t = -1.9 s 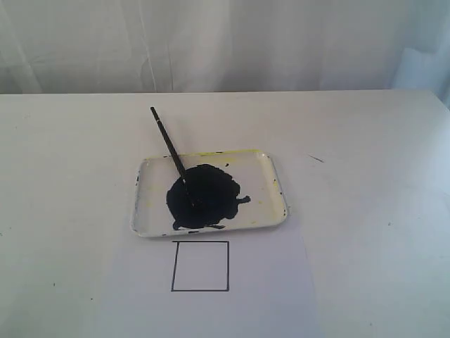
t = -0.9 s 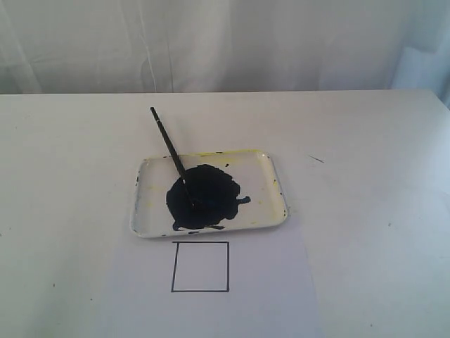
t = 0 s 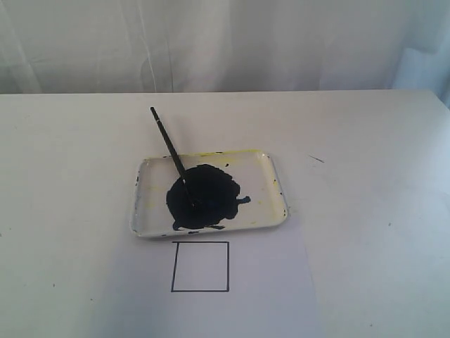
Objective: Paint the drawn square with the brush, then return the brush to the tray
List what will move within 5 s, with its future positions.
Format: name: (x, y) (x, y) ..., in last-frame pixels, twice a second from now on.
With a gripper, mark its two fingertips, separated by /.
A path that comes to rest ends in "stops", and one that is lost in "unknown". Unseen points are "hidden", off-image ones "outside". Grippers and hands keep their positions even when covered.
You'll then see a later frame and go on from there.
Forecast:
robot's left gripper: outside outside outside (25, 107)/(28, 107) (50, 123)/(52, 124) (65, 126)/(67, 126) (67, 121)/(69, 122) (92, 115)/(108, 125) (109, 106)/(120, 121) (118, 110)/(147, 107) (144, 126)/(172, 121)
robot's right gripper: outside outside (367, 174)/(386, 162) (300, 230)/(332, 185) (287, 251)/(315, 207) (290, 260)/(314, 215) (286, 269)/(309, 225) stops

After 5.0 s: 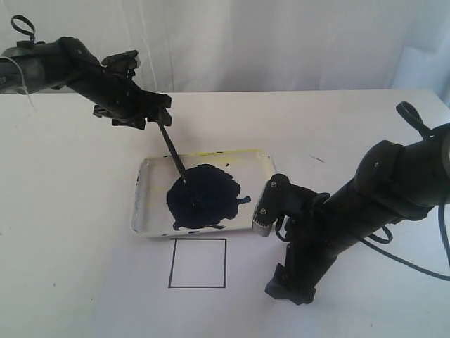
black paintbrush: (174, 158) (174, 158) (174, 158) (174, 158) (174, 158) (174, 158) (174, 158) (175, 158) (178, 158) (180, 157) (183, 151)
robot's left gripper: (144, 126)/(172, 121) (141, 110)/(165, 122) (155, 109)/(150, 139) (164, 112)/(152, 142) (167, 119)/(155, 148) (171, 119)/(158, 149) (170, 122)/(158, 148) (175, 129)/(164, 154) (175, 139)/(167, 155) (175, 139)/(167, 155) (173, 143)/(169, 151)

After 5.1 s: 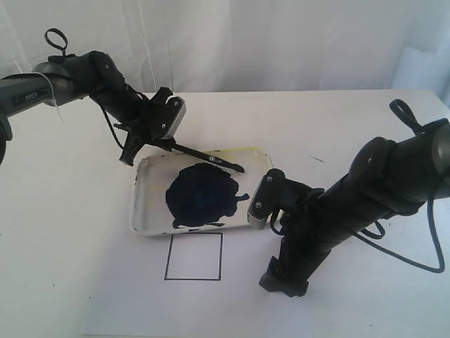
black paintbrush: (184, 149) (180, 142) (161, 129) (132, 134) (105, 164) (94, 179) (106, 181) (126, 184) (135, 187) (124, 192) (88, 201)
white paper with drawn square: (202, 265) (202, 265) (202, 265) (202, 265) (202, 265) (202, 273) (202, 287) stops
robot's left gripper: (173, 141)/(169, 150) (172, 133)/(167, 142) (153, 118)/(148, 127) (127, 128)/(121, 138) (104, 158)/(97, 171) (94, 166)/(88, 180) (107, 174)/(100, 188) (112, 167)/(104, 180) (127, 172)/(120, 184) (99, 168)/(93, 182) (69, 183)/(63, 198)
robot's right gripper: (281, 265)/(305, 223) (281, 265)/(305, 223) (281, 265)/(305, 223) (282, 265)/(305, 223) (282, 264)/(305, 222) (282, 272)/(300, 226) (285, 282)/(296, 232) stops

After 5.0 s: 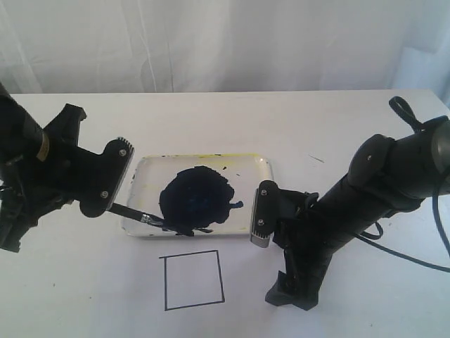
black paintbrush: (88, 201) (93, 199) (92, 200) (94, 209) (100, 222) (104, 230) (105, 230) (100, 236) (91, 234) (96, 227) (93, 235)
robot's left gripper: (69, 183)/(63, 198) (82, 186)/(79, 201) (93, 195)/(91, 210) (100, 206)/(98, 221) (102, 219)/(100, 234) (105, 222)/(102, 236) (107, 222)/(104, 236) (98, 227)/(94, 242) (71, 222)/(67, 237) (91, 219)/(88, 234) (89, 226)/(85, 241)

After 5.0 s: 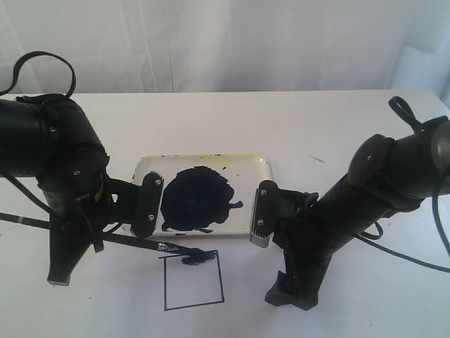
black paintbrush: (93, 235) (83, 237) (77, 237) (85, 228) (98, 235) (100, 238) (98, 239) (97, 240) (101, 246) (105, 253) (107, 260)
robot's left gripper: (89, 226)/(85, 241) (72, 228)/(68, 243) (57, 224)/(52, 239) (66, 213)/(62, 228) (98, 227)/(97, 242) (99, 233)/(97, 248) (104, 233)/(103, 247) (99, 234)/(98, 248) (98, 240)/(97, 255) (104, 248)/(101, 263) (98, 248)/(95, 263)

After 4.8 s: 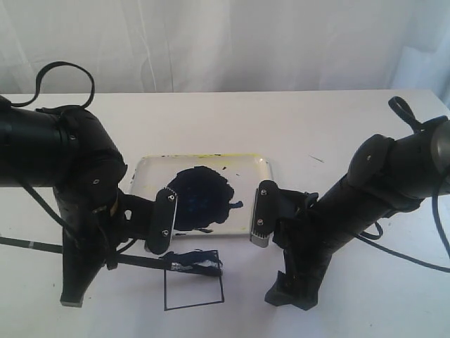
black paintbrush: (105, 257) (110, 265) (110, 270) (104, 263) (103, 260) (108, 265) (110, 268) (108, 257) (105, 244) (102, 241) (103, 249)
white paper with drawn square: (202, 287) (202, 287) (202, 287) (202, 287) (203, 290) (207, 295) stops
robot's left gripper: (99, 250)/(96, 265) (102, 255)/(97, 270) (100, 262)/(94, 278) (96, 260)/(93, 276) (95, 251)/(93, 266) (99, 259)/(95, 274) (102, 262)/(97, 277) (100, 251)/(96, 266) (102, 241)/(99, 256) (103, 234)/(101, 249) (101, 243)/(99, 258)

